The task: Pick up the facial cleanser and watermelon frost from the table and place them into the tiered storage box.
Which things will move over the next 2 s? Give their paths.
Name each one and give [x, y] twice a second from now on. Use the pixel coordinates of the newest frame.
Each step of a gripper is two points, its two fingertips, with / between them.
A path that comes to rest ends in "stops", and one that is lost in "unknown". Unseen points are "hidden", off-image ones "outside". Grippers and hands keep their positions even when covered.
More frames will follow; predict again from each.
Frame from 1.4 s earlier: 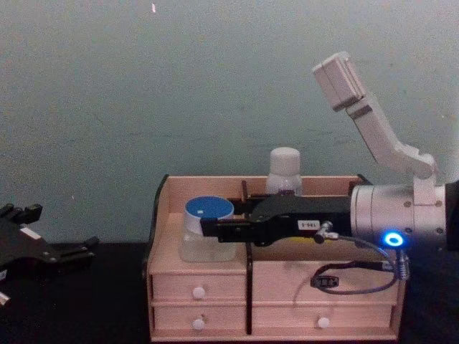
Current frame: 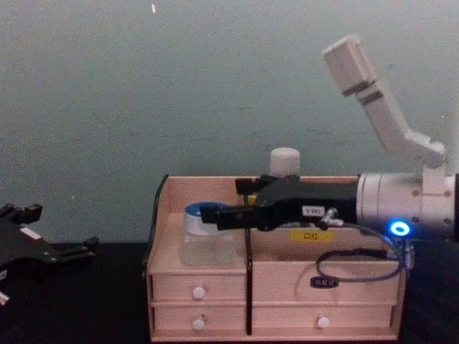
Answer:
right gripper: [202, 215]/[237, 186] [260, 201]/[297, 168] [376, 215]/[406, 178] [443, 220]/[458, 184] outside

